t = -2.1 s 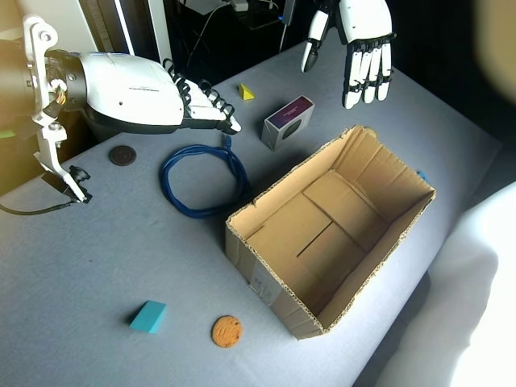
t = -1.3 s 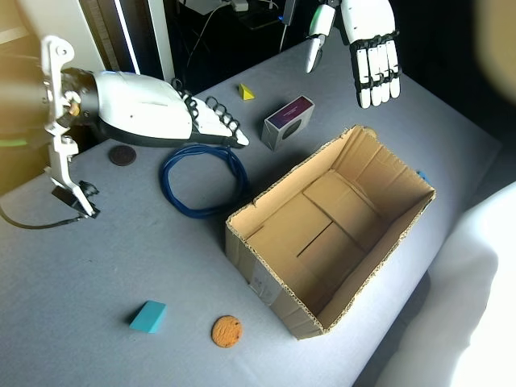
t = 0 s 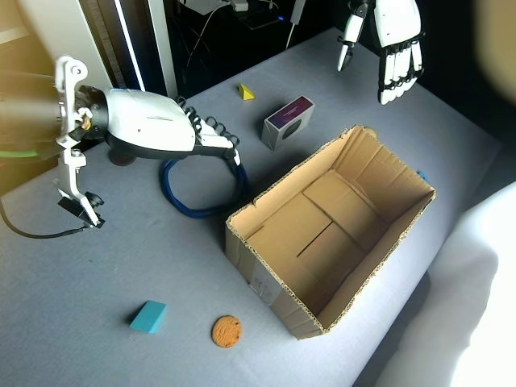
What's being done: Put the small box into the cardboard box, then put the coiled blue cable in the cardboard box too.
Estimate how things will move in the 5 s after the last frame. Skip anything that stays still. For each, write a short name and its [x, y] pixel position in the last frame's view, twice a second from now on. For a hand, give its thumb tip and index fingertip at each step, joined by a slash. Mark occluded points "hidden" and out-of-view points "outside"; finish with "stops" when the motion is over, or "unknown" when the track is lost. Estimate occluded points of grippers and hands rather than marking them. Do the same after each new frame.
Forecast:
right robot hand: [339, 69]/[383, 102] [329, 69]/[362, 102] [316, 74]/[349, 110] [304, 80]/[338, 117] [299, 84]/[333, 121] [292, 87]/[327, 124] [283, 85]/[316, 124] [273, 87]/[305, 126] [268, 92]/[300, 131] [264, 98]/[295, 135] [260, 102]/[282, 138]

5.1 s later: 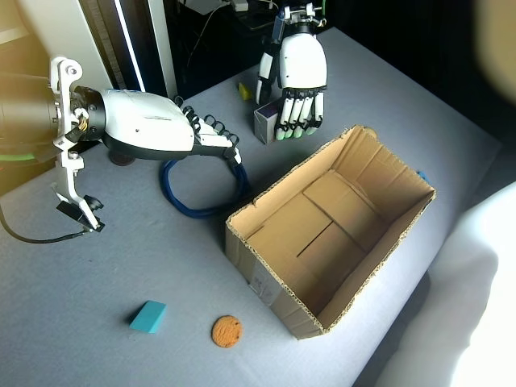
small purple and white box: [280, 118] [280, 110] [291, 105] [307, 98] [322, 94] [339, 91] [369, 98] [391, 94] [394, 101] [383, 115] [368, 129]
right robot hand: [260, 103]/[279, 138] [268, 101]/[284, 127] [278, 95]/[296, 120] [294, 86]/[312, 112] [309, 80]/[325, 107] [326, 76]/[341, 103] [355, 86]/[375, 111] [378, 82]/[405, 106] [382, 88]/[411, 112] [370, 101]/[398, 126] [356, 115]/[382, 141]

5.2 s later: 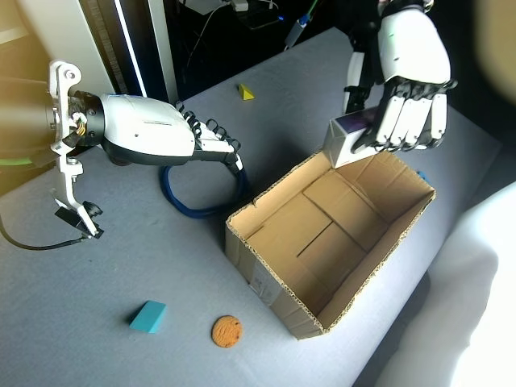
small purple and white box: [362, 135] [369, 154] [378, 156] [334, 194] [317, 205] stops
left robot hand: [186, 139]/[229, 152] [186, 138]/[228, 151] [186, 139]/[229, 152] [186, 139]/[229, 152] [189, 146]/[231, 157] [187, 156]/[224, 164] [177, 162]/[210, 167] [181, 172]/[211, 177] [182, 175]/[213, 179] [182, 173]/[213, 173] [184, 170]/[210, 166]
right robot hand: [350, 120]/[375, 148] [354, 139]/[385, 170] [362, 141]/[397, 172] [352, 148]/[393, 190] [363, 145]/[402, 188] [394, 130]/[438, 170] [389, 113]/[431, 150] [365, 101]/[398, 137] [343, 90]/[370, 125] [330, 85]/[350, 120] [323, 83]/[338, 119]

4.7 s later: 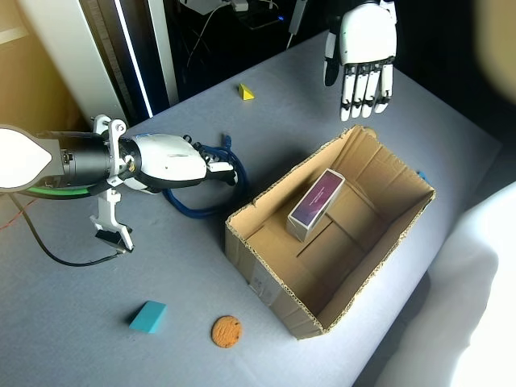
coiled blue cable: [205, 180] [207, 180] [207, 180] [208, 180] [208, 179] [208, 179] [205, 177] [207, 174] [214, 168] [216, 152] [222, 133]
left robot hand: [182, 172]/[213, 170] [185, 169]/[207, 163] [184, 168]/[202, 161] [183, 166]/[198, 159] [184, 165]/[196, 159] [183, 164]/[194, 158] [180, 164]/[190, 157] [185, 158]/[196, 151] [196, 148]/[209, 142] [209, 123]/[223, 119] [220, 99]/[236, 94]
right robot hand: [327, 85]/[344, 119] [320, 83]/[334, 118] [318, 79]/[329, 113] [316, 75]/[325, 109] [312, 75]/[322, 108] [308, 74]/[318, 107] [302, 74]/[311, 107] [297, 73]/[306, 107] stops

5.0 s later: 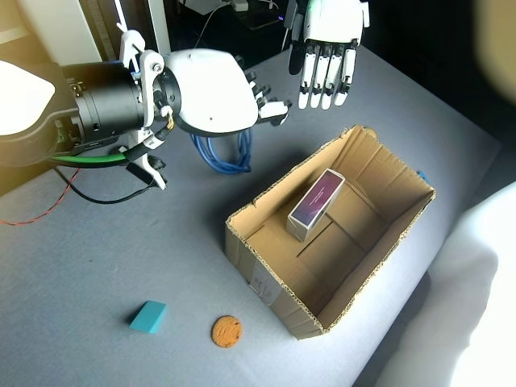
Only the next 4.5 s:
small purple and white box: [316, 205] [316, 205] [316, 205] [315, 205] [315, 204] [314, 204] hidden [313, 203] [304, 200] [302, 200]
coiled blue cable: [222, 133] [235, 112] [252, 108] [279, 109] [305, 114] [308, 179] [304, 197] [302, 216] [295, 210] [295, 208]
left robot hand: [220, 99]/[236, 94] [237, 75]/[253, 71] [258, 66]/[277, 61] [285, 57]/[307, 53] [312, 50]/[336, 46] [306, 131]/[328, 128] [301, 163]/[324, 160] [302, 174]/[331, 170] [302, 159]/[380, 161] [278, 138]/[347, 127]

